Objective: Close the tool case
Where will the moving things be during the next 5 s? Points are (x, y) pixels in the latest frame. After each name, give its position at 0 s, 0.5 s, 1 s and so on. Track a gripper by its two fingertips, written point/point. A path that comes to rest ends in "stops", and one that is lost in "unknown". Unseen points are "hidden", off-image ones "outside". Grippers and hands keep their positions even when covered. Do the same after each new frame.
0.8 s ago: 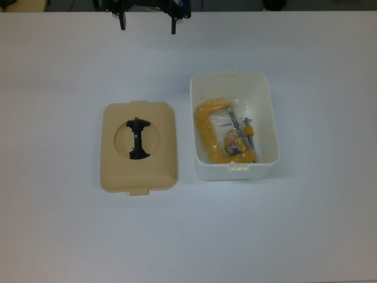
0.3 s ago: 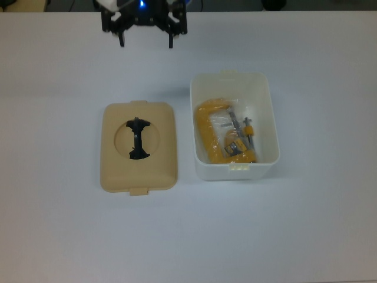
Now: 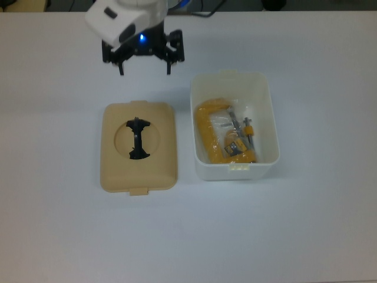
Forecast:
tan lid with black handle: (138, 147) (138, 147) (138, 147) (132, 148) (120, 148) (102, 129) (113, 95) (194, 97) (230, 108) (233, 111) (232, 114)
gripper: (125, 73)/(167, 73) (118, 110)/(156, 110) (115, 123)/(146, 124) (124, 130)/(136, 130) (124, 131)/(129, 131) (87, 107)/(91, 107) (106, 69)/(111, 69) (192, 71)/(197, 71) (235, 84)/(240, 84) (234, 87)/(239, 87) (232, 93)/(237, 93)

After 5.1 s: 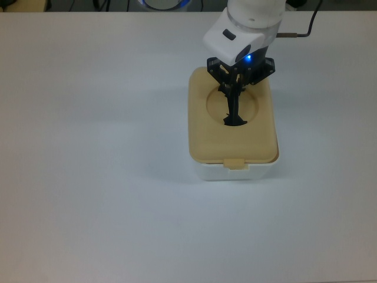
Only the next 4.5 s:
gripper: (233, 93)/(237, 93) (223, 93)/(247, 93) (180, 70)/(223, 75) (105, 17)/(150, 26) (90, 15)/(135, 25) (91, 12)/(137, 21) (94, 12)/(140, 21) (98, 12)/(143, 20) (99, 11)/(144, 19) (101, 12)/(146, 19)

